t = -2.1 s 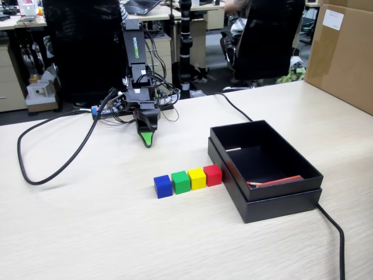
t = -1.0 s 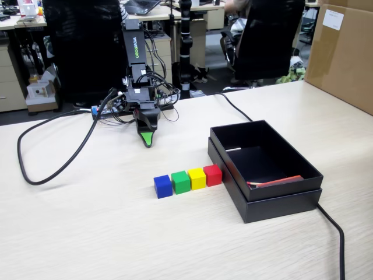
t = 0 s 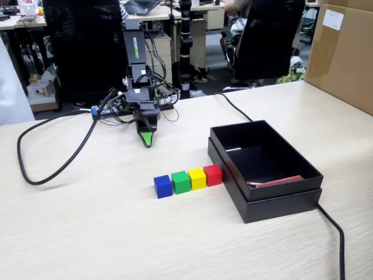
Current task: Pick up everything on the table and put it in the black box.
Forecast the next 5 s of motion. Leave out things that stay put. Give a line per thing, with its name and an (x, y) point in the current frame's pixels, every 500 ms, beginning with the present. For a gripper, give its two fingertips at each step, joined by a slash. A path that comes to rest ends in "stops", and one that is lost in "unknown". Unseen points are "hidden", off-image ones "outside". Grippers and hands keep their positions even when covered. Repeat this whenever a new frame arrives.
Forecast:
blue cube: (163, 187) (163, 187) (163, 187) (163, 186) (174, 171) (226, 123) (242, 151) (242, 157) stops
black robot gripper: (148, 147)/(149, 146) (147, 145)/(154, 141) (152, 156)/(160, 162) (160, 181)/(168, 193) (173, 172)/(178, 181) (223, 128)/(236, 130) (239, 151)/(252, 156) (228, 144)/(248, 149) (189, 136)/(202, 138) (169, 166)/(177, 179) (175, 178)/(179, 188)

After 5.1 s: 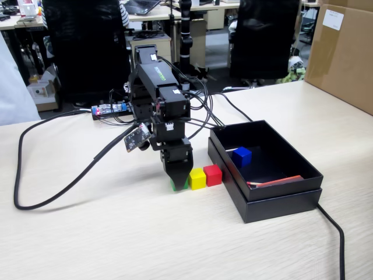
green cube: (179, 180) (203, 170) (228, 161) (246, 157) (244, 167) stops
yellow cube: (197, 178) (197, 178) (197, 178) (197, 178) (197, 178) (197, 178) (197, 178) (196, 178) (212, 144) (240, 135) (259, 155)
black robot gripper: (177, 180)/(180, 190) (200, 171)/(207, 179) (223, 161)/(234, 168) (240, 157)/(254, 164) (231, 147)/(250, 146) (210, 143)/(230, 143) (186, 169)/(201, 183) (189, 178)/(198, 192) (206, 148)/(215, 154) (234, 140)/(246, 143) (247, 150)/(263, 153)

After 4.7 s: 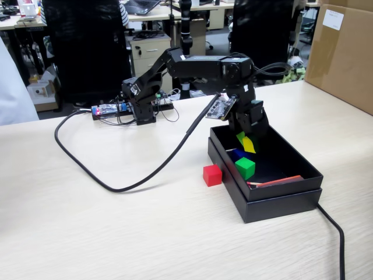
yellow cube: (252, 144) (264, 163) (270, 174) stops
red cube: (213, 175) (213, 175) (213, 175) (213, 175) (213, 175) (211, 174) (223, 171) (243, 167) (264, 163) stops
black robot gripper: (247, 148)/(258, 152) (248, 151)/(266, 154) (235, 131)/(257, 128) (191, 144)/(206, 152) (204, 165)/(223, 179) (205, 173)/(214, 184) (216, 172)/(224, 181) (233, 164)/(246, 172) (250, 156)/(269, 163) (200, 124)/(212, 120) (164, 114)/(169, 105)

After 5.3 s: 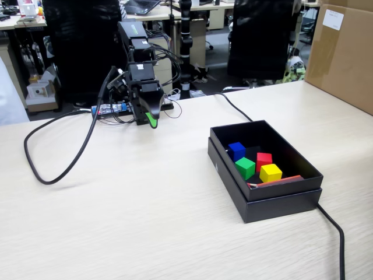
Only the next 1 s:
black robot gripper: (154, 128)/(157, 119) (154, 136)/(155, 130) (153, 143)/(154, 141)

